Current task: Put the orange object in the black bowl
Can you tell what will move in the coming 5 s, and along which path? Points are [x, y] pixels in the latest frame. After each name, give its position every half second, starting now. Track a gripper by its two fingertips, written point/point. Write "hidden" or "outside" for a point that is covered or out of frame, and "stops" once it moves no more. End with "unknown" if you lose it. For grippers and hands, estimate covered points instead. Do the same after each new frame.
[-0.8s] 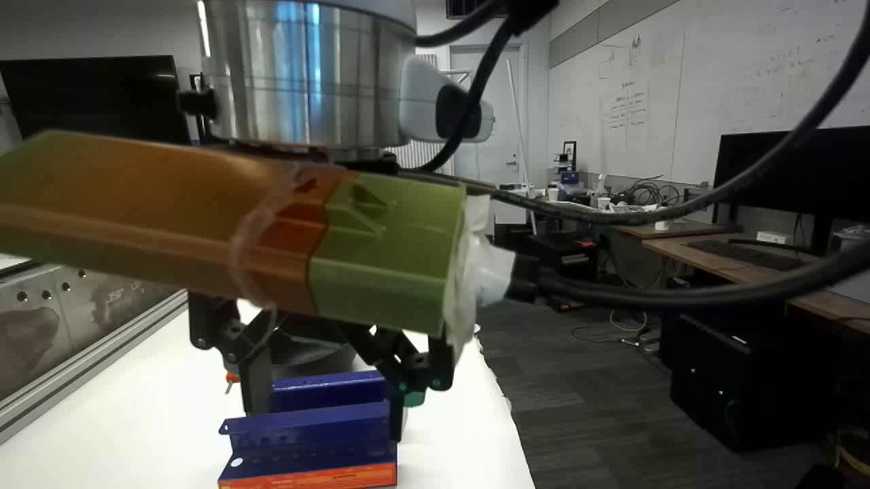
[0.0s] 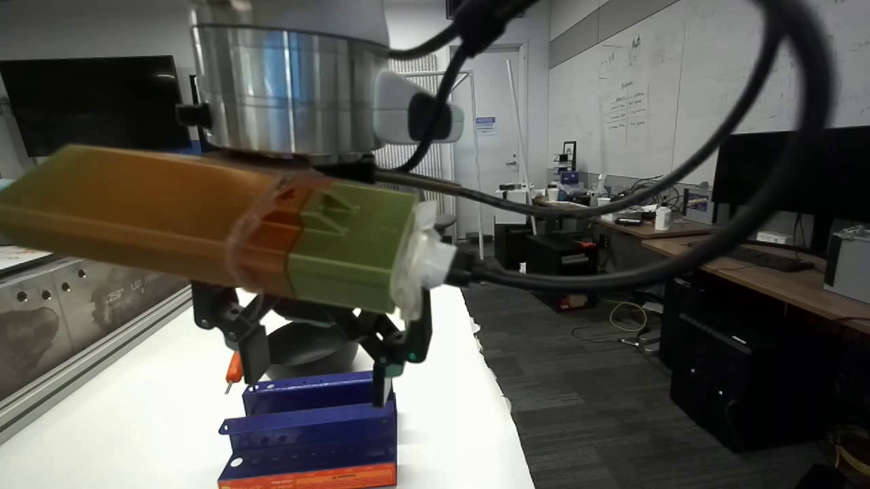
orange T-handle hex key: [243, 369] [243, 369] [243, 369] [243, 369] [245, 355] [247, 342] [245, 297] [256, 278] [277, 293] [296, 306] [325, 320]
blue metal tool rack with orange label: [313, 432] [313, 432] [313, 432] [313, 432] [322, 433] [330, 433] stops
gripper: [376, 400]/[261, 380] [299, 369]/[212, 367] [268, 396]/[187, 402] [268, 377]/[194, 387] [272, 360]/[229, 367] [270, 358]/[254, 361] [260, 294]/[245, 295] [278, 277]/[265, 274] [269, 302]/[258, 296] [286, 304]/[277, 298] [337, 325]/[329, 319]

